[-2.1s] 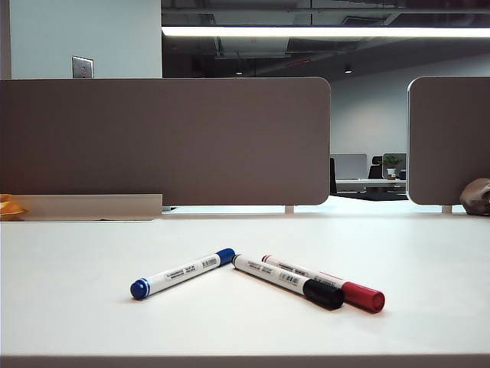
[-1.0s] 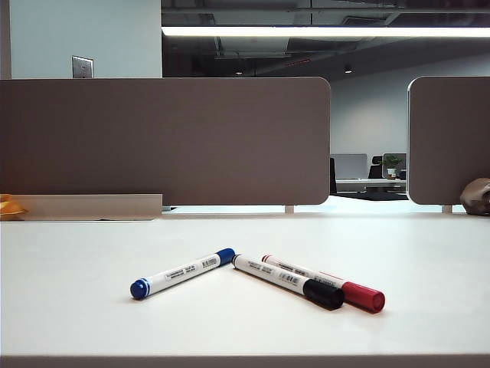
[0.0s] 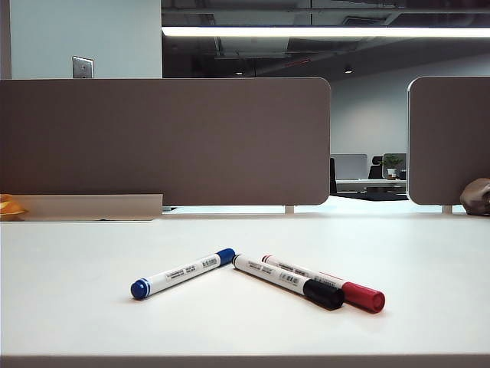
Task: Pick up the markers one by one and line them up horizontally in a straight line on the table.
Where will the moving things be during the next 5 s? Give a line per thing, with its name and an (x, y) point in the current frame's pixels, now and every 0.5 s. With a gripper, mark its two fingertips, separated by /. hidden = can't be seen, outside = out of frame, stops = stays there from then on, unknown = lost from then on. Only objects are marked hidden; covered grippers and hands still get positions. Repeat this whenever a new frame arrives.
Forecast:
black-capped marker: (287, 281) (287, 281) (287, 281) (287, 281) (287, 281) (287, 281) (286, 281) (284, 281) (266, 286) (241, 293) (240, 294)
red-capped marker: (322, 283) (322, 283) (322, 283) (322, 283) (322, 283) (322, 283) (322, 283) (322, 284) (332, 285) (361, 282) (377, 279)
robot's left gripper: outside outside (30, 30)/(31, 29) (88, 134)/(88, 133) (90, 165)/(93, 163) (130, 220)/(132, 219) (126, 227)/(126, 227) (140, 220)/(140, 220) (144, 221)/(144, 222) (162, 232)/(163, 232) (153, 279)/(153, 279)
robot's right gripper: outside outside (452, 1)/(455, 4) (326, 118)/(331, 123) (335, 195)/(340, 197) (337, 243)/(344, 245) (336, 255)/(344, 257) (344, 291)/(356, 293) (368, 301)/(378, 300) (407, 301)/(411, 295) (425, 297)/(426, 289)

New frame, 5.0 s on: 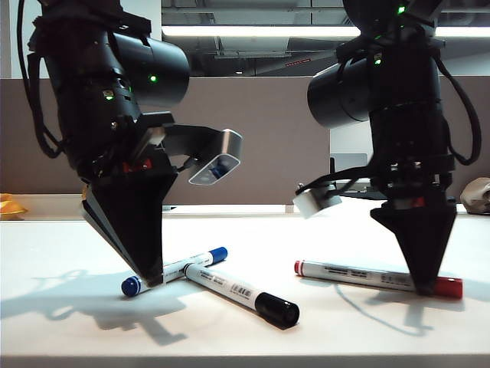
red-capped marker: (378, 278) (395, 282) (393, 280) (384, 278) (380, 276) stops
robot's left gripper: (153, 282)/(153, 282) (136, 274)/(136, 274) (147, 259)/(147, 259) (152, 257)/(153, 257) (153, 256)/(154, 256) (160, 215)/(160, 215) (132, 187)/(132, 187) (57, 127)/(57, 127) (41, 130)/(42, 130) (29, 90)/(30, 89) (16, 75)/(16, 75)
robot's right gripper: (427, 297)/(428, 289) (459, 302)/(450, 292) (468, 299)/(455, 288) (443, 290)/(434, 281) (440, 289)/(428, 278) (437, 292)/(420, 275) (393, 241)/(381, 224) (279, 196)/(289, 194) (247, 218)/(263, 219) (211, 256)/(229, 255) (210, 267)/(228, 265)

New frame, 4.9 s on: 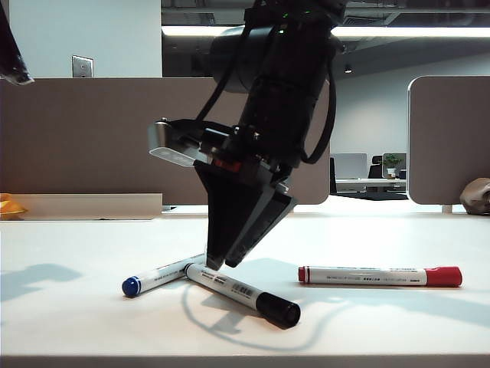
blue-capped marker: (176, 271) (170, 271) (169, 271) (163, 270) (163, 270) (169, 271) (170, 271) (170, 271) (160, 273) (150, 274) (155, 273)
black-capped marker: (240, 294) (237, 289) (240, 287) (238, 281) (230, 285) (233, 282) (211, 267) (206, 269) (194, 274) (183, 273) (205, 255)
robot's left gripper: (20, 80)/(20, 80) (3, 55)/(3, 54) (0, 55)/(0, 54) outside (3, 52)/(3, 51) (4, 51)/(4, 51) (7, 48)/(7, 47) (7, 47)/(8, 47) (8, 47)/(8, 46) (9, 47)/(9, 46) (12, 45)/(12, 45)
robot's right gripper: (210, 266)/(228, 264) (216, 285)/(228, 283) (224, 284)/(232, 282) (216, 274)/(222, 272) (206, 293)/(220, 286) (225, 292)/(232, 286) (197, 267)/(203, 262) (196, 278)/(202, 272) (173, 285)/(180, 278) (171, 280)/(178, 273) (192, 260)/(198, 254)

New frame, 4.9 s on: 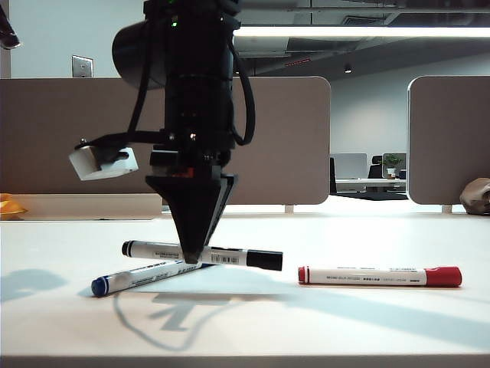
blue-capped marker: (155, 273) (155, 272) (154, 273) (150, 272) (145, 270) (142, 269) stops
black-capped marker: (202, 255) (221, 257) (214, 265) (212, 273) (211, 276) (209, 276) (225, 271) stops
robot's left gripper: (11, 46)/(11, 45) (12, 45)/(12, 45) (12, 45)/(12, 45) (12, 45)/(12, 45) (13, 45)/(14, 44) (13, 45)/(14, 44) (13, 45)/(14, 44) (15, 45)/(15, 44) (15, 45)/(16, 44) (11, 62)/(17, 54) (57, 162)/(62, 159)
robot's right gripper: (190, 262)/(196, 256) (209, 263)/(214, 257) (201, 269)/(207, 264) (197, 278)/(204, 272) (191, 283)/(198, 277) (197, 283)/(203, 277) (215, 278)/(220, 273) (214, 284)/(225, 273) (206, 252)/(221, 238) (224, 33)/(226, 33) outside

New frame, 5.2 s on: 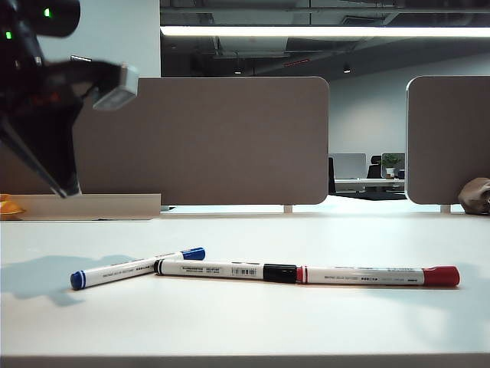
blue-capped marker: (140, 268) (140, 268) (140, 268) (140, 268) (140, 268) (140, 268) (125, 267) (93, 268) (71, 269) (65, 269) (59, 268)
black-capped marker: (226, 271) (226, 271) (226, 271) (226, 271) (226, 271) (226, 271) (227, 269) (230, 264) stops
robot's left gripper: (66, 194)/(72, 193) (86, 224)/(92, 223) (89, 250)/(95, 250) (104, 264)/(108, 269) (117, 252)/(125, 257) (124, 272)/(134, 278) (106, 272)/(110, 275) (76, 276)/(79, 278) (15, 276)/(15, 280) (17, 275)/(13, 279) (36, 274)/(29, 277)

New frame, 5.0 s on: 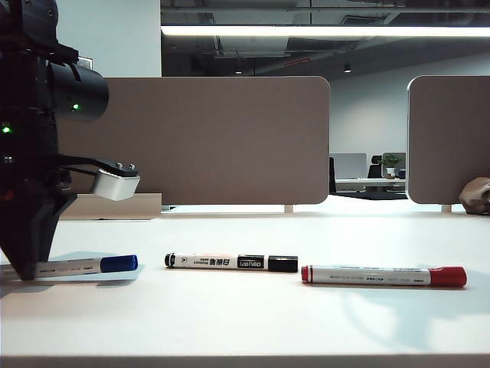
blue-capped marker: (59, 268) (62, 271) (61, 276) stops
black-capped marker: (231, 262) (231, 262) (232, 262) (232, 262) (233, 262) (233, 262) (231, 264) (226, 269) (224, 271) (220, 274) (218, 275)
robot's left gripper: (35, 274)/(29, 277) (45, 273)/(33, 279) (46, 272)/(32, 279) (54, 196)/(45, 201) (71, 113)/(71, 113) (70, 75)/(70, 74) (59, 67)/(59, 67) (55, 67)/(55, 67) stops
robot's right gripper: outside outside outside (286, 66)/(288, 68) (257, 192)/(264, 191) (242, 216)/(251, 210) (228, 257)/(237, 248) (224, 267)/(234, 259) (211, 272)/(221, 264) (210, 275)/(220, 267) (203, 278)/(214, 270)

